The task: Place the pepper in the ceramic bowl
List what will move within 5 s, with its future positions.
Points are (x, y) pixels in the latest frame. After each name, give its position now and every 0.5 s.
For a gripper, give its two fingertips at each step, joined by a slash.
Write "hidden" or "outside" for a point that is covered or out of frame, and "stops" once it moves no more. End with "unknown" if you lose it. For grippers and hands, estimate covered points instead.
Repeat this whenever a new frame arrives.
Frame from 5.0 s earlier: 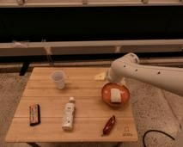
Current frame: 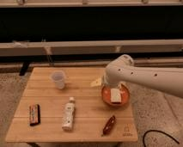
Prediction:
robot gripper: (91, 86)/(121, 91) (91, 88)/(121, 92) (90, 90)/(121, 94) (90, 92)/(121, 95) (90, 93)/(120, 96) (89, 95)/(120, 97) (89, 97)/(120, 99) (89, 99)/(120, 100) (88, 101)/(120, 101) (89, 103)/(121, 103) (91, 104)/(122, 106)

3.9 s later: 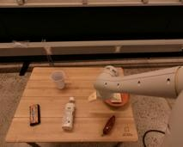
robot gripper: (88, 101)/(120, 101) (89, 102)/(120, 102) (91, 104)/(122, 105) (94, 108)/(125, 111) (97, 112)/(126, 116) (98, 114)/(126, 118) (103, 115)/(123, 118) (109, 116)/(118, 117) (110, 113)/(116, 114) (109, 114)/(116, 114) (106, 120)/(119, 118)

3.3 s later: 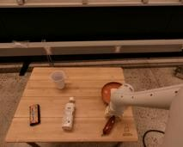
dark red pepper: (109, 125) (110, 127) (112, 128) (112, 128) (112, 128) (112, 128) (112, 128) (112, 129) (113, 131) (113, 125) (113, 121)
robot gripper: (106, 116)/(121, 118) (110, 114)/(117, 115) (111, 111)/(115, 112) (107, 118)/(118, 116) (104, 124)/(121, 120) (102, 130)/(123, 124) (101, 132)/(121, 124) (105, 130)/(118, 125) (108, 128)/(115, 126) (108, 122)/(115, 120) (107, 117)/(114, 115)

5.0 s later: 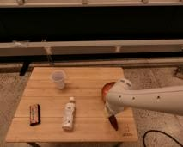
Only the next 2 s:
dark red pepper: (113, 121) (112, 117) (112, 110) (114, 104) (116, 100)
robot gripper: (107, 117)/(114, 115) (106, 114)/(113, 111) (106, 107)/(113, 105) (108, 101)/(115, 98) (111, 96)/(118, 94)

